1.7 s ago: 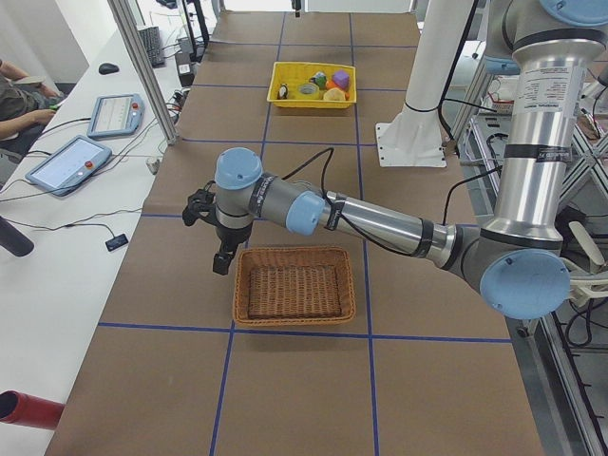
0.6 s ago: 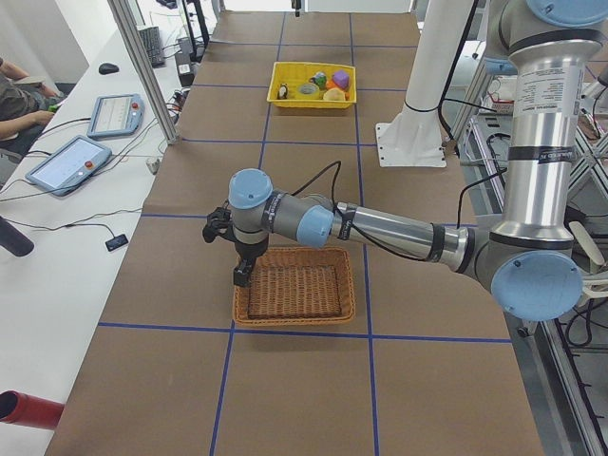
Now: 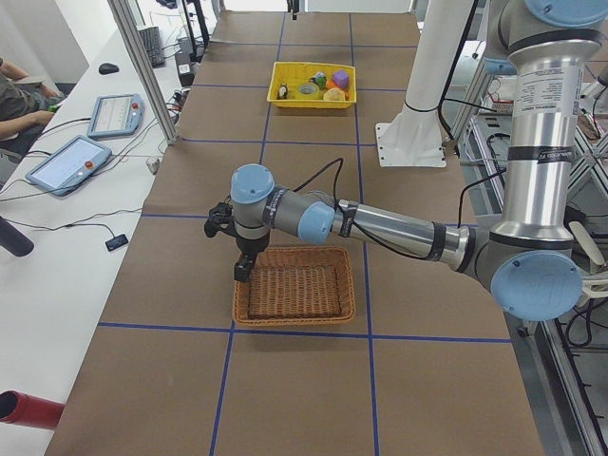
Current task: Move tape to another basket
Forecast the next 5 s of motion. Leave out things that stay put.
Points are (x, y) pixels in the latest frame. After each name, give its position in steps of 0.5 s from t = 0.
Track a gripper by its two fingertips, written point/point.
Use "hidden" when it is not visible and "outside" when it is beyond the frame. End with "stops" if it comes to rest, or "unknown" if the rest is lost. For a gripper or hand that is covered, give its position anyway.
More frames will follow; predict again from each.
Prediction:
yellow tape roll: (308, 91) (308, 91) (308, 91) (308, 91) (308, 91) (308, 91) (305, 88) (302, 84) (300, 78) (301, 70) (302, 61)
robot's left gripper: (246, 279)/(260, 252) (248, 277)/(262, 250) (249, 279)/(262, 251) (250, 282)/(262, 254) (250, 284)/(262, 256) (250, 284)/(262, 256) (250, 283)/(261, 255) (250, 282)/(261, 254) (249, 279)/(260, 250) (246, 252)/(253, 224) (253, 217)/(255, 190)
robot's right gripper: (294, 22)/(289, 15) (295, 28)/(289, 22) (295, 42)/(288, 36) (299, 72)/(291, 65) (302, 87)/(294, 80) (304, 92)/(295, 85) (303, 91)/(298, 87) (300, 85)/(298, 83) (294, 69)/(293, 68) (293, 64)/(293, 64) (300, 60)/(301, 60)

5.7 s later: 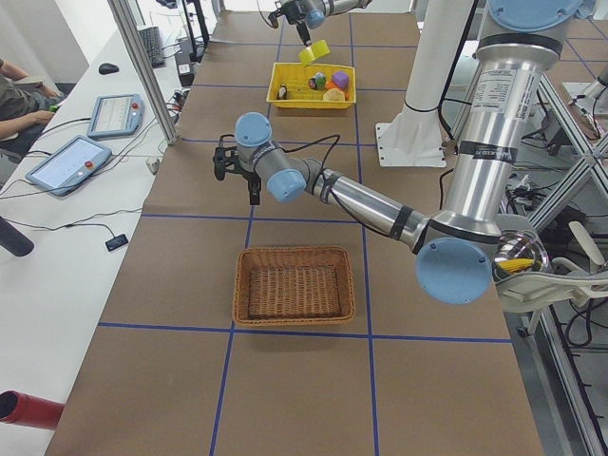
yellow tape roll: (313, 52) (309, 70) (305, 87) (307, 90) (309, 83) (312, 76) (316, 76) (319, 77) stops
robot's left gripper: (255, 201)/(255, 174) (254, 196)/(254, 170) (256, 187)/(254, 161) (280, 153)/(274, 126) (292, 119)/(284, 92) (307, 96)/(297, 72) (318, 88)/(308, 65) (319, 82)/(308, 61) (317, 83)/(307, 63) (319, 79)/(310, 63) (316, 73)/(313, 68)
robot's right gripper: (312, 53)/(312, 54) (300, 75)/(299, 75) (305, 86)/(305, 88) (308, 92)/(309, 94) (308, 90)/(309, 94) (313, 85)/(315, 89) (316, 84)/(318, 89) (320, 87)/(322, 91) stops

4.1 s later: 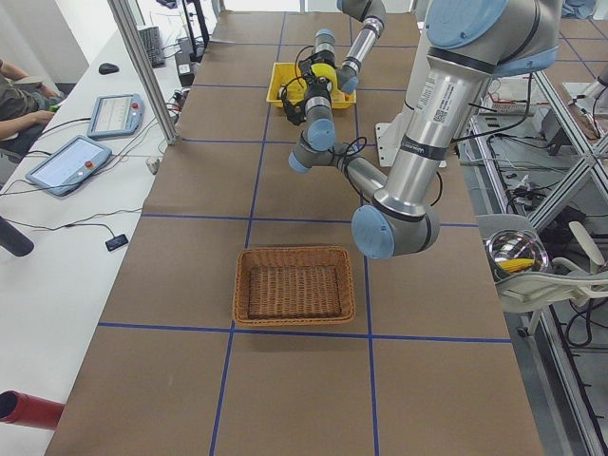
yellow tape roll: (322, 78) (322, 78) (321, 79) (304, 98) (269, 135) (244, 176) (239, 224) (251, 250) (264, 265) (275, 279) (277, 282)
robot's left gripper: (318, 83)/(308, 63) (318, 77)/(311, 65) (316, 73)/(313, 68) (310, 83)/(307, 78) (273, 114)/(272, 108) (240, 160)/(240, 154) (240, 212)/(241, 206) (253, 243)/(254, 236) (265, 264)/(265, 258) (275, 268)/(276, 262) (276, 272)/(277, 266)
robot's right gripper: (323, 88)/(325, 92) (323, 88)/(325, 93) (320, 83)/(327, 95) (314, 73)/(323, 93) (297, 73)/(300, 89) (277, 58)/(276, 66) (276, 46)/(273, 47) (278, 35)/(274, 31) (284, 31)/(280, 27) (286, 29)/(281, 23) (288, 24)/(282, 17)

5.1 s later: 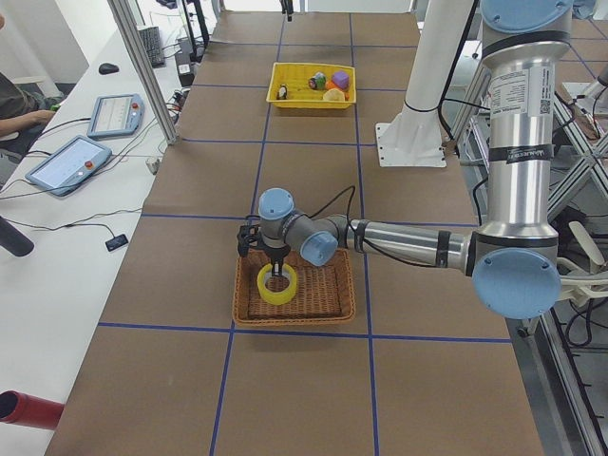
robot's left gripper: (277, 273)/(278, 267) (281, 272)/(281, 267) (284, 272)/(284, 266) (286, 273)/(286, 267) (285, 274)/(287, 261) (276, 264)/(278, 250) (256, 277)/(262, 255) (244, 296)/(256, 268) (245, 298)/(256, 269) (251, 287)/(261, 255) (264, 284)/(269, 252)
robot's right gripper: (289, 23)/(284, 16) (296, 19)/(291, 12) (297, 15)/(293, 8) (297, 13)/(292, 6) (296, 13)/(291, 6) (294, 13)/(289, 5) (294, 10)/(290, 2) stops

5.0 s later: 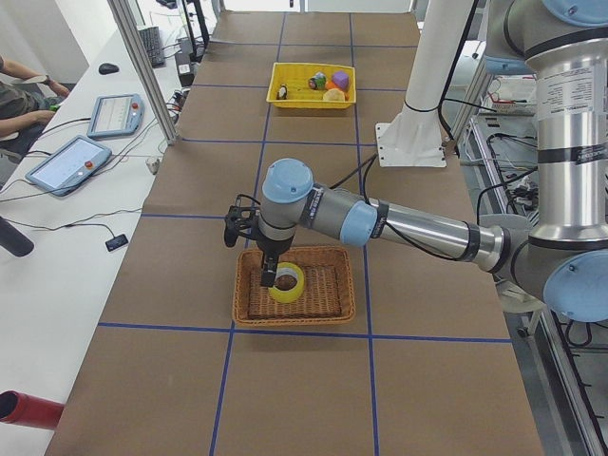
robot's left gripper: (264, 282)/(269, 250) (262, 300)/(270, 269) (268, 297)/(276, 266) (265, 296)/(274, 265) (263, 293)/(273, 262) (264, 293)/(273, 262) (265, 292)/(275, 261) (266, 290)/(275, 259) (265, 291)/(274, 260) (264, 298)/(273, 267) (267, 306)/(276, 275)

